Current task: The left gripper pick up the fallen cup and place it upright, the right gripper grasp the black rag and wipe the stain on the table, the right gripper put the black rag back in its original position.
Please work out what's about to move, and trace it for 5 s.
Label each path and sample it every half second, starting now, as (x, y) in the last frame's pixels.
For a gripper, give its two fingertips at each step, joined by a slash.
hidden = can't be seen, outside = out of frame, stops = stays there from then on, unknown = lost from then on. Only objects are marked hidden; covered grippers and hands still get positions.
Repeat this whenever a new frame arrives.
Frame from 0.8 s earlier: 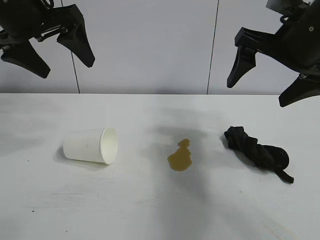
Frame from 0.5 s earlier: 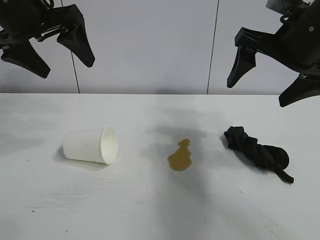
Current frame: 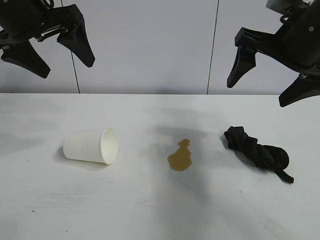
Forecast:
white paper cup: (91, 145) (91, 145) (91, 145) (91, 145) (91, 145) (91, 146) (89, 110) (85, 89) (82, 116) (87, 134) (83, 140)
robot's left gripper: (62, 77)/(90, 68) (66, 82)/(70, 99) (100, 110)/(95, 133) (109, 138)/(101, 163) (107, 147)/(100, 174) (108, 156)/(105, 169) (110, 96)/(112, 105) (90, 94)/(92, 103) (98, 123)/(100, 131) (100, 126)/(103, 140) (78, 83)/(94, 80)

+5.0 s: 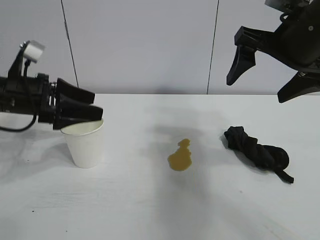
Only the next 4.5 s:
black rag: (258, 152) (258, 152) (237, 139) (216, 127) (195, 115) (187, 146) (205, 148) (203, 149) (193, 155) (235, 153)
robot's left gripper: (83, 84)/(96, 83) (57, 107)/(85, 99) (56, 108)/(85, 100) stops
robot's right gripper: (241, 90)/(274, 101) (249, 108)/(281, 114) (245, 154)/(271, 157) (242, 143)/(247, 144) (181, 139)/(186, 139) (188, 162)/(193, 162) (211, 152)/(216, 152) (162, 172)/(168, 172) (220, 153)/(225, 154) (247, 143)/(265, 144)

